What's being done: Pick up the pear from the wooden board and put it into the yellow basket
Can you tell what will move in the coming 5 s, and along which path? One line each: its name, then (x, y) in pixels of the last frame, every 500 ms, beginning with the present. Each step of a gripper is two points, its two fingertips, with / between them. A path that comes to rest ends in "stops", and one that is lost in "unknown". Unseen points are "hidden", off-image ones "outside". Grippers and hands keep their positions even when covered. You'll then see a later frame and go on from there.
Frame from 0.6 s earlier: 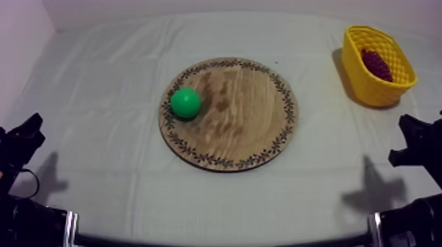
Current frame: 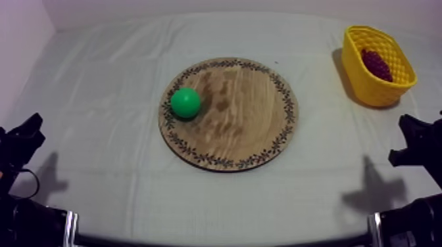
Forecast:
robot's right gripper: (405, 121)/(406, 121) (405, 121)/(406, 121) (405, 121)/(406, 121) (413, 102)/(413, 102) (401, 16)/(401, 16) outside (204, 2)/(205, 2) (186, 55)/(186, 54) (194, 62)/(194, 62) (175, 74)/(203, 60) (169, 79)/(210, 60)

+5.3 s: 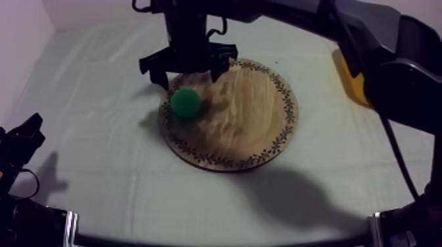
green toy pear: (185, 103) (185, 103) (186, 102) (193, 88) (245, 34) (347, 7) (396, 42) (383, 69) (380, 73) stops
robot's right gripper: (172, 86)/(214, 66) (168, 103)/(210, 84) (170, 103)/(208, 86) (176, 95)/(203, 84) (227, 26)/(255, 17) outside (387, 42)/(410, 40) (372, 51)/(401, 49) (381, 44)/(413, 42) (399, 71)/(424, 71) (404, 118)/(410, 116)

